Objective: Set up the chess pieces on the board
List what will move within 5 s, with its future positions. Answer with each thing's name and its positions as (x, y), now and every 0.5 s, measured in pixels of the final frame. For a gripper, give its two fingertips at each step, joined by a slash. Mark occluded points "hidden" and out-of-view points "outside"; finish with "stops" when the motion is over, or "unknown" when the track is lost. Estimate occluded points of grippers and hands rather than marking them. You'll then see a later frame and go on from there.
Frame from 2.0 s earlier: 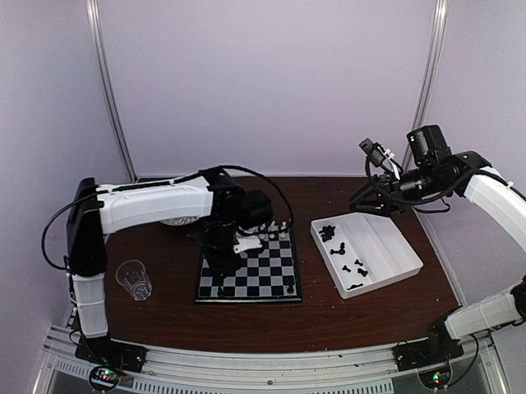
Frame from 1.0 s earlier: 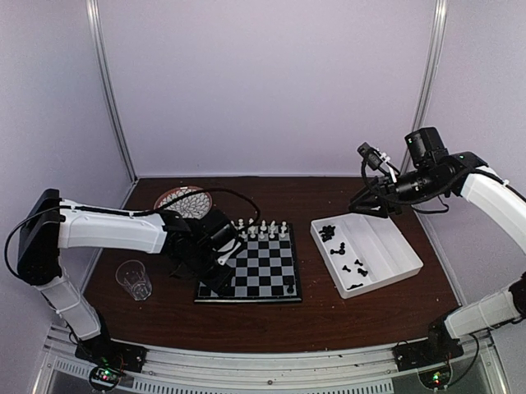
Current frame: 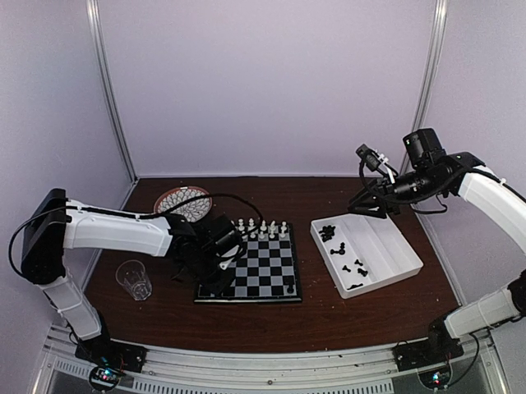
robot's left gripper: (223, 287)/(224, 288) (228, 280)/(232, 283) (218, 282)/(227, 288) (216, 289)/(221, 292) (224, 287)/(226, 289) (228, 285)/(231, 287) (222, 264)/(238, 275) (227, 242)/(243, 252) (231, 245)/(247, 255) (230, 250)/(246, 260) (231, 250)/(247, 260)
robot's right gripper: (349, 210)/(351, 203) (350, 209)/(351, 203) (350, 209)/(352, 203) (350, 209)/(352, 203) (350, 209)/(352, 202) (351, 209)/(353, 202) (365, 196)/(369, 191) (364, 256)/(367, 252) (353, 270)/(356, 264) (343, 268)/(345, 262) (343, 261)/(345, 255)

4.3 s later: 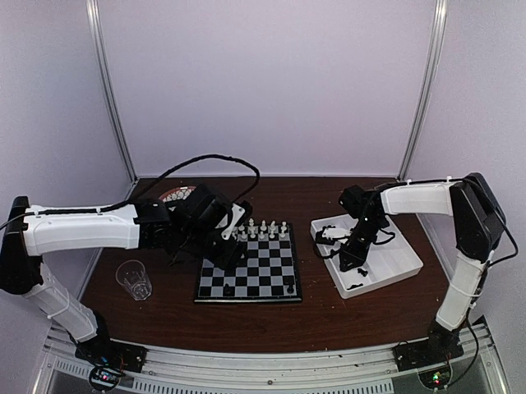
black chess pawn: hidden hidden (358, 263) (358, 263) (358, 263) (358, 263) hidden hidden hidden (306, 186) (307, 185)
black chess pawn: (346, 268) (344, 272) (343, 276) (344, 283) stops
robot's left gripper: (231, 248)/(247, 258) (231, 250)/(247, 260) (231, 251)/(247, 261) (231, 252)/(247, 262) (232, 254)/(248, 264) (232, 254)/(248, 264) (234, 254)/(249, 264) (247, 233)/(264, 242) (289, 194)/(303, 202) (305, 184)/(315, 189) (306, 185)/(312, 188)
robot's right gripper: (343, 270)/(345, 263) (343, 264)/(345, 258) (340, 263)/(343, 256) (341, 262)/(344, 256) (355, 260)/(357, 253) (356, 264)/(358, 258) (357, 266)/(358, 262) (340, 225)/(342, 222) (307, 183)/(309, 184) (305, 180)/(306, 182) (305, 178)/(305, 179)

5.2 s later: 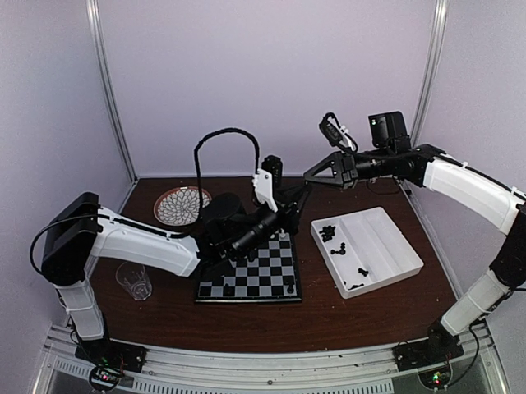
black chess pawn: (307, 185) (264, 175) hidden (205, 268) (203, 275) (204, 278) stops
robot's left gripper: (307, 186)/(310, 187) (278, 180)/(280, 181) (219, 209)/(221, 211) (202, 259)/(203, 261) (198, 275)/(198, 277) (199, 283)/(200, 285) (200, 280)/(202, 283) (201, 274)/(209, 285) (207, 213)/(218, 228) (213, 206)/(234, 220) (216, 206)/(237, 215)
robot's right gripper: (305, 178)/(305, 179) (342, 163)/(346, 167) (354, 194)/(361, 189) (356, 200)/(363, 194) (356, 203)/(363, 197) (356, 204)/(362, 197) (356, 205)/(362, 198) (356, 205)/(362, 198) (367, 240)/(372, 231) (370, 273)/(372, 266) (364, 271)/(366, 264)

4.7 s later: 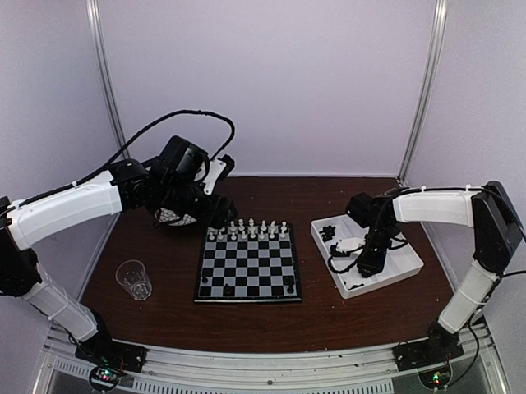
black chess knight: (362, 272) hidden hidden hidden hidden hidden (354, 247) hidden hidden hidden hidden
robot's left gripper: (216, 205)/(236, 215) (217, 206)/(237, 215) (219, 207)/(240, 216) (222, 208)/(242, 218) (223, 210)/(244, 220) (223, 211)/(243, 222) (251, 220)/(268, 225) (300, 244)/(314, 241) (325, 244)/(333, 239) (328, 243)/(334, 239) (331, 246)/(334, 243)
robot's right gripper: (366, 276)/(368, 268) (363, 276)/(365, 269) (361, 280)/(363, 273) (359, 275)/(361, 267) (363, 281)/(365, 273) (362, 280)/(364, 276) (357, 254)/(358, 249) (340, 255)/(341, 249) (334, 254)/(334, 248) stops

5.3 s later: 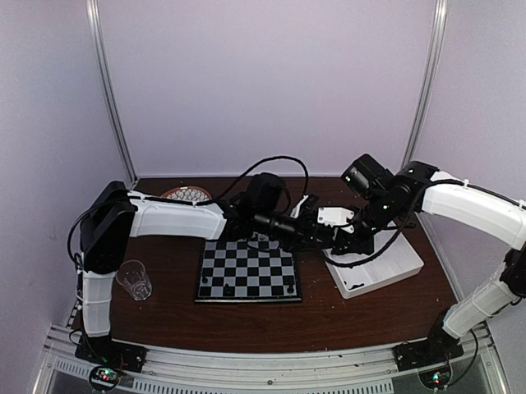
black chess knight: hidden (279, 222) hidden hidden hidden (216, 289) stops
robot's left gripper: (332, 246)/(333, 245) (301, 234)/(302, 234) (217, 248)/(218, 249) (191, 282)/(192, 283) (206, 286)/(207, 287) (217, 286)/(218, 287) (216, 286)/(218, 287) (211, 284)/(220, 290) (205, 226)/(219, 234) (214, 226)/(229, 233) (216, 229)/(231, 236)
robot's right gripper: (335, 253)/(336, 247) (339, 255)/(341, 237) (360, 261)/(363, 244) (359, 258)/(364, 242) (360, 258)/(364, 242) (359, 259)/(363, 243) (359, 259)/(363, 243) (359, 260)/(364, 244) (362, 252)/(367, 241) (342, 242)/(348, 235) (340, 250)/(348, 243)

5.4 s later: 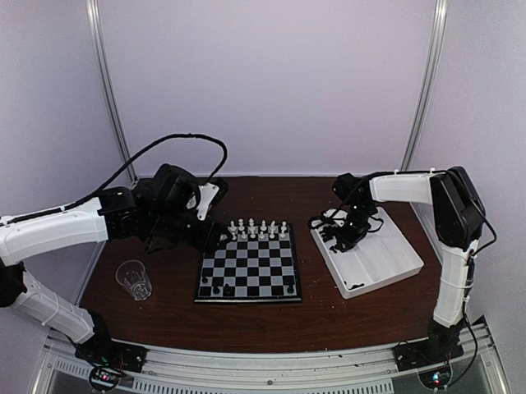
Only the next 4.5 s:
robot's left gripper: (217, 231)/(232, 238) (221, 237)/(235, 245) (222, 239)/(236, 246) (230, 241)/(244, 248) (233, 242)/(247, 249) (235, 245)/(249, 252) stops
robot's right gripper: (343, 250)/(348, 246) (343, 246)/(348, 243) (334, 242)/(342, 238) (329, 243)/(339, 239) (329, 239)/(340, 238) (326, 236)/(334, 236) (328, 244)/(335, 243) (329, 237)/(336, 235) (326, 244)/(332, 242) (331, 248)/(333, 247)

